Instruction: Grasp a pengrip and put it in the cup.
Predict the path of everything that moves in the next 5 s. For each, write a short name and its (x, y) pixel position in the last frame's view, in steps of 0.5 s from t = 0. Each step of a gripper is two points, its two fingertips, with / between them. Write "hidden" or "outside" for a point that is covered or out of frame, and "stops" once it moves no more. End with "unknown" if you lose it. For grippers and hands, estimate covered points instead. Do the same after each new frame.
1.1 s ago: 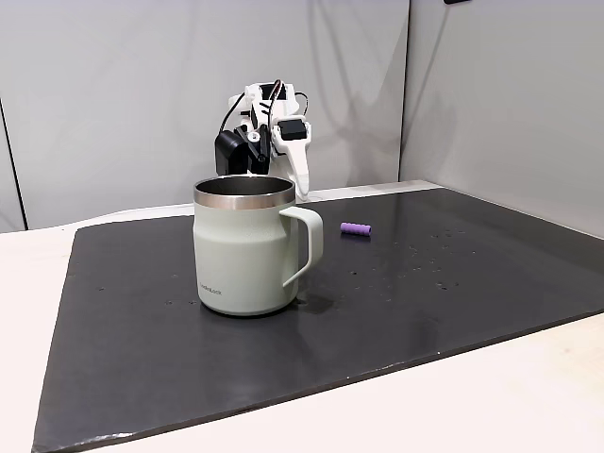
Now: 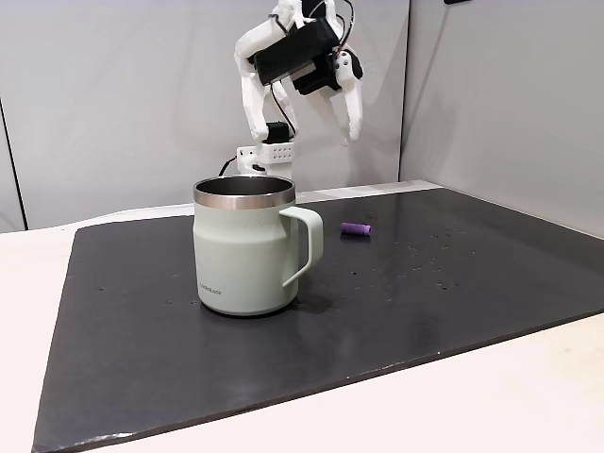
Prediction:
purple pen grip: (356, 228) (356, 228) (356, 228) (356, 228) (356, 228) (353, 212) (344, 172) (336, 131) (287, 105) (250, 143) (239, 157)
white robot gripper: (344, 145)/(354, 141) (343, 159)/(380, 151) (332, 183)/(367, 174) (331, 214)/(366, 205) (334, 229)/(366, 220) (335, 222)/(362, 213) (331, 181)/(354, 174) (328, 140)/(347, 134) (279, 114)/(295, 107) (243, 153)/(259, 147) (231, 166)/(247, 161)

